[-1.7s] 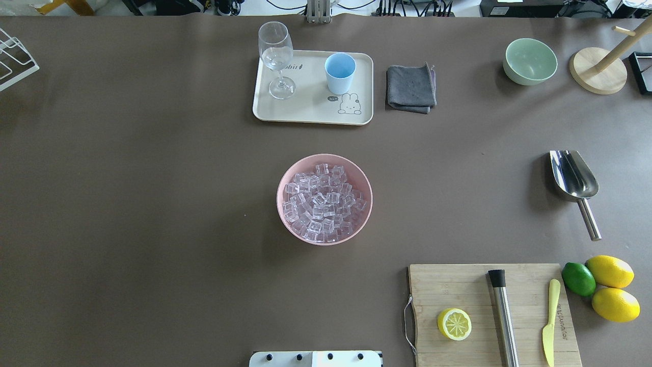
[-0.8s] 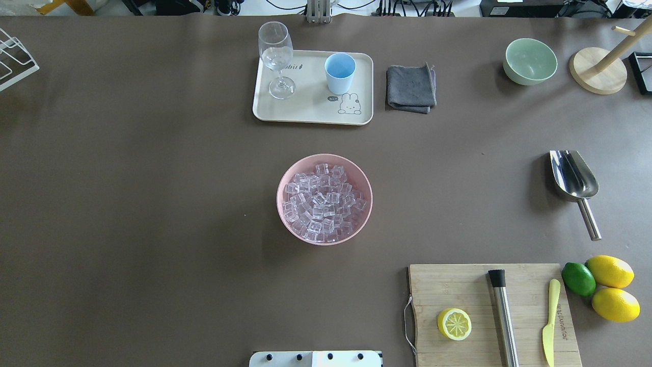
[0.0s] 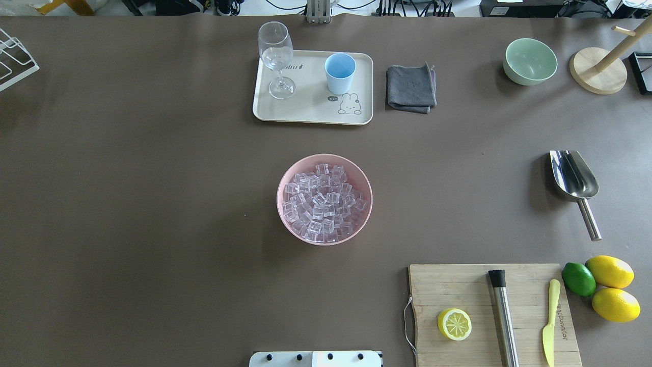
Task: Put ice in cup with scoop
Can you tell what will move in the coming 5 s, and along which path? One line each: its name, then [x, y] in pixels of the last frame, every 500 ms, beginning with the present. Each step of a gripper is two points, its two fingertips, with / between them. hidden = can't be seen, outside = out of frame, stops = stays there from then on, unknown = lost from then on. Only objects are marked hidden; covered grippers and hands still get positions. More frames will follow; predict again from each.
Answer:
metal scoop: [576, 186] [576, 186] [576, 186] [576, 186] [576, 186] [576, 186] [575, 185] [582, 167] [583, 136] [569, 110] [528, 112]
robot's left gripper: outside [7, 136]/[30, 163] [91, 145]/[105, 177] [143, 149]/[152, 184] [171, 152]/[174, 187] [197, 156]/[198, 192] [224, 166]/[227, 202] [245, 180]/[252, 214] [255, 179]/[263, 214] [267, 183]/[274, 218] [270, 183]/[275, 218]
robot's right gripper: outside outside [592, 187]/[631, 198] [570, 204]/[609, 209] [566, 219]/[602, 221] [574, 229]/[599, 230] [579, 233]/[592, 234] [591, 223]/[599, 222] [608, 186]/[616, 183] [598, 161]/[605, 157] [603, 155]/[610, 149]

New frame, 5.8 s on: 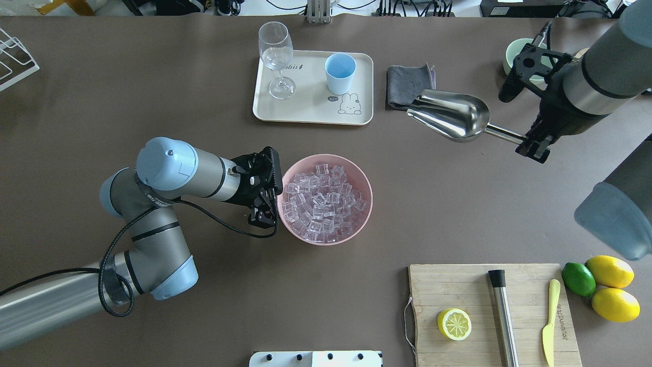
metal scoop: [464, 119] hidden hidden hidden hidden hidden hidden [331, 201] [340, 203] [349, 206] [353, 198]
robot's left gripper: [277, 180]/[281, 216] [276, 182]/[280, 218] [278, 187]/[282, 223] [279, 190]/[283, 226] [278, 190]/[283, 226] [277, 193]/[281, 229] [276, 193]/[281, 229] [276, 193]/[281, 229] [277, 194]/[283, 229] [281, 199]/[289, 234] [283, 199]/[291, 234]
robot's right gripper: [521, 152]/[526, 143] [485, 187]/[488, 177] [462, 203]/[465, 191] [446, 195]/[449, 184] [428, 194]/[431, 183] [412, 199]/[414, 188] [407, 203]/[409, 192] [416, 207]/[418, 197] [417, 212]/[419, 203] [418, 222]/[420, 213] [411, 226]/[413, 217]

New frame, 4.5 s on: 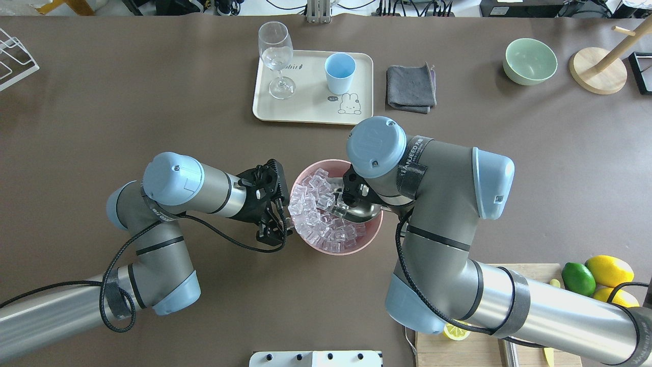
metal scoop: [349, 206] [353, 197] [357, 188] [362, 176] [370, 159] [406, 109] [400, 73] [386, 61] [384, 61] hidden hidden
robot's left gripper: [281, 199]/[289, 234] [283, 199]/[291, 233] [284, 198]/[293, 233] [283, 198]/[292, 233] [280, 199]/[288, 234] [268, 200]/[276, 235] [239, 195]/[247, 230] [210, 190]/[222, 224] [165, 158]/[185, 189] [75, 111]/[110, 132] outside
robot's right gripper: [418, 223]/[420, 213] [411, 226]/[413, 217] [410, 221]/[413, 212] [415, 208]/[417, 199] [422, 197]/[424, 188] [445, 161]/[449, 154] [440, 119]/[446, 113] [434, 96]/[439, 89] [435, 90]/[439, 83] [436, 81]/[440, 74] [441, 71]/[445, 63]

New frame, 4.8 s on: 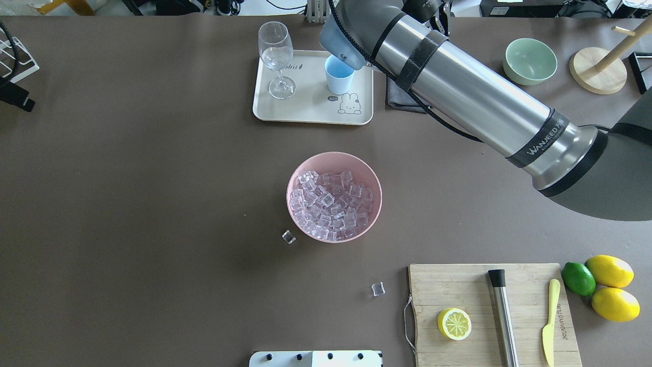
metal scoop: hidden hidden hidden hidden hidden hidden [540, 73] [573, 101] [606, 128] [619, 152] [611, 166]
robot's left gripper: outside/[35, 110] outside outside outside outside outside outside outside outside outside outside
robot's right gripper: [439, 74]/[443, 67] [437, 73]/[441, 65] [438, 70]/[441, 61] [444, 64]/[447, 56] [444, 63]/[447, 55] [486, 75]/[490, 66] [579, 128]/[588, 122] [625, 176]/[635, 175] [630, 191]/[640, 190] [625, 199]/[634, 199] [618, 205]/[640, 204]

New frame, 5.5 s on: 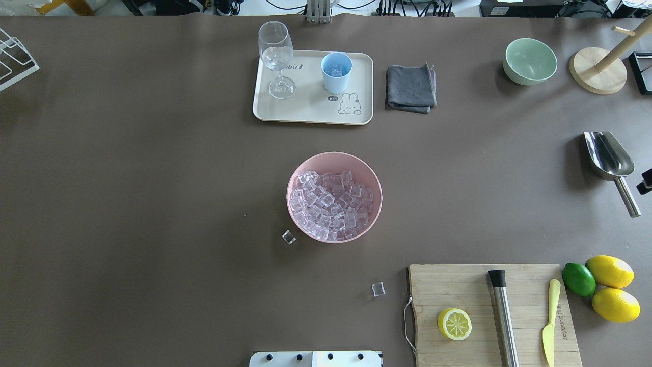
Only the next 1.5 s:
robot's right gripper: [633, 193]/outside outside outside outside

